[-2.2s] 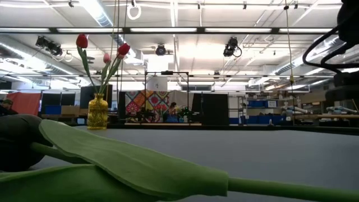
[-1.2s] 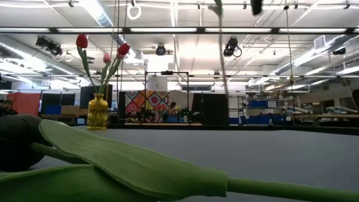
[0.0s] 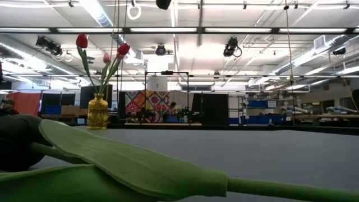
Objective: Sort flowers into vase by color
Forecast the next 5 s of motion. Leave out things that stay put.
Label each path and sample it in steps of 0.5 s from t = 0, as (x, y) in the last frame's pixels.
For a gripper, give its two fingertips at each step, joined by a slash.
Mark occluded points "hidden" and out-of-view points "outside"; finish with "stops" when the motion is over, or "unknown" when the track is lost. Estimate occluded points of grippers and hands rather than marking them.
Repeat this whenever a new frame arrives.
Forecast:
flower with long green stem: (200, 21) (146, 12) hidden hidden hidden hidden hidden hidden hidden hidden hidden
robot's right gripper: outside outside outside outside/(207, 4) outside/(214, 9) outside outside outside outside (198, 3)/(207, 27) (200, 47)/(214, 70)

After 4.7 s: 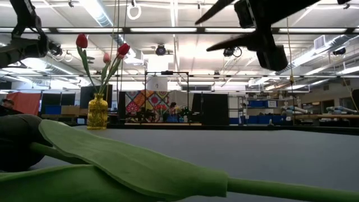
white tulip: hidden hidden hidden hidden hidden hidden hidden (42, 127) (98, 68) (95, 21) hidden
robot's left gripper: outside outside (76, 21)/(78, 7) (74, 62)/(80, 55) (38, 87)/(43, 83) outside outside outside (91, 80)/(92, 78) outside outside
robot's right gripper: (195, 26)/(206, 51) (201, 46)/(216, 71) (194, 55)/(208, 78) (197, 56)/(210, 80) (219, 70)/(234, 93) (235, 79)/(250, 100) (237, 81)/(252, 102) (241, 80)/(255, 102) (239, 79)/(254, 102) (235, 74)/(252, 98) (227, 68)/(247, 92)

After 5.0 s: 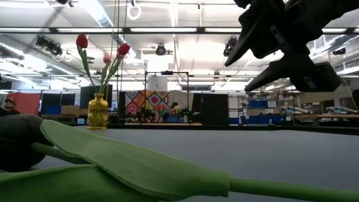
dark purple tulip: (153, 166) (153, 166) (153, 166) (153, 166) (153, 166) (153, 166) (153, 166) (153, 166) (151, 167) (142, 157) (132, 118)
robot's right gripper: (227, 68)/(247, 92) (229, 66)/(251, 90) (236, 68)/(261, 92) (248, 65)/(277, 90) (218, 49)/(237, 74) outside/(220, 28) (247, 31)/(234, 64) (205, 110)/(194, 136) (246, 184)/(223, 178) outside (140, 118)/(141, 119)

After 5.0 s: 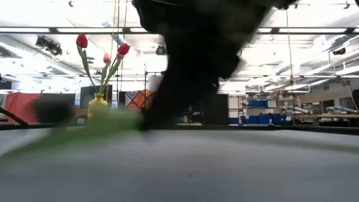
dark purple tulip: (132, 127) (134, 34) (131, 21) (129, 8) (128, 4) hidden hidden hidden hidden hidden hidden
robot's right gripper: (145, 132)/(147, 132) (107, 2)/(108, 3) outside outside outside outside outside outside outside outside outside

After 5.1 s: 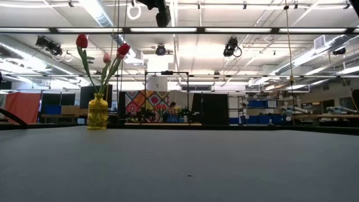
robot's left gripper: outside outside outside outside (88, 19)/(88, 19) (89, 27)/(89, 27) (82, 26)/(82, 26) (83, 30)/(83, 30) (83, 32)/(83, 32) (91, 42)/(91, 42) (92, 55)/(92, 55)
robot's right gripper: outside outside outside outside (220, 1)/(220, 1) (245, 25)/(245, 25) (270, 41)/(270, 41) (273, 56)/(273, 56) (275, 63)/(275, 63) (275, 57)/(275, 57) (274, 61)/(274, 62)

